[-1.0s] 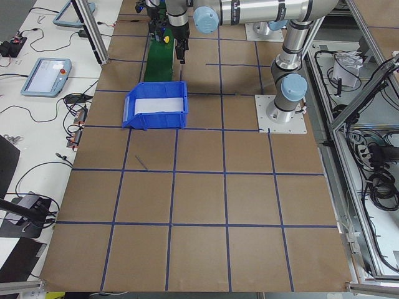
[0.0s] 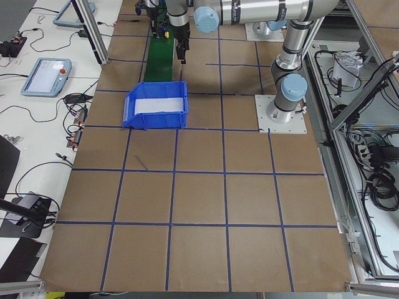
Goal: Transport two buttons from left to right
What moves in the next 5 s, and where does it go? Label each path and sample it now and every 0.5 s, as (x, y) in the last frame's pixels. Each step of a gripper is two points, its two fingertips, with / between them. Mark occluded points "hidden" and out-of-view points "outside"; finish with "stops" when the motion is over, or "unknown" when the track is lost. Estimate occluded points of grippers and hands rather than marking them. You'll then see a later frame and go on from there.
robot's right gripper: (155, 35)/(156, 32) (156, 17)/(156, 14) outside outside outside outside outside outside outside stops

